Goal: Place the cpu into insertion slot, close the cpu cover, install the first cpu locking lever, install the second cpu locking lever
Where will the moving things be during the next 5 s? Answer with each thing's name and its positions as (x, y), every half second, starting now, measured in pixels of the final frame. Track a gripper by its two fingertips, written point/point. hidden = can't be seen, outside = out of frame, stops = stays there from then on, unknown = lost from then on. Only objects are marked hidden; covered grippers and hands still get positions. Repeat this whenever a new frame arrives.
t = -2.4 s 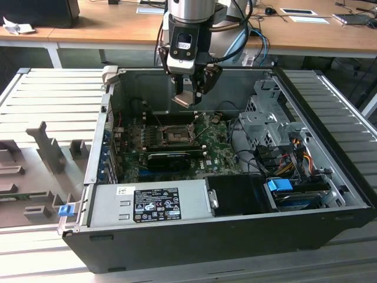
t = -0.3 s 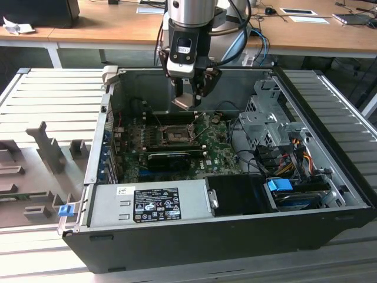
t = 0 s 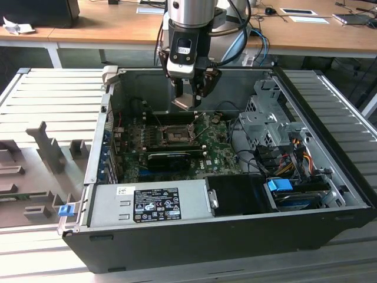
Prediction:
gripper: (197, 110)/(181, 101) (197, 110)/(181, 102) (197, 111)/(181, 102) (197, 111)/(181, 103) (196, 112)/(181, 104) (196, 113)/(181, 104) (196, 113)/(181, 105) (196, 114)/(181, 106) (196, 115)/(181, 106) stops

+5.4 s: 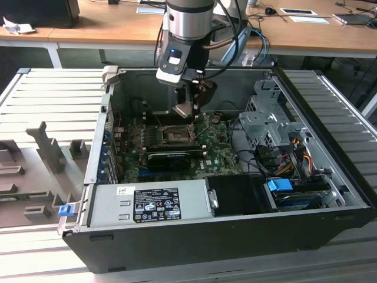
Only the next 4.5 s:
gripper: (196, 118)/(183, 108) (196, 119)/(184, 109) (196, 120)/(185, 109) (195, 121)/(185, 110) (195, 121)/(185, 110) (195, 122)/(186, 110) (195, 122)/(186, 111) (195, 123)/(186, 111) (194, 125)/(187, 112) (194, 128)/(188, 115)

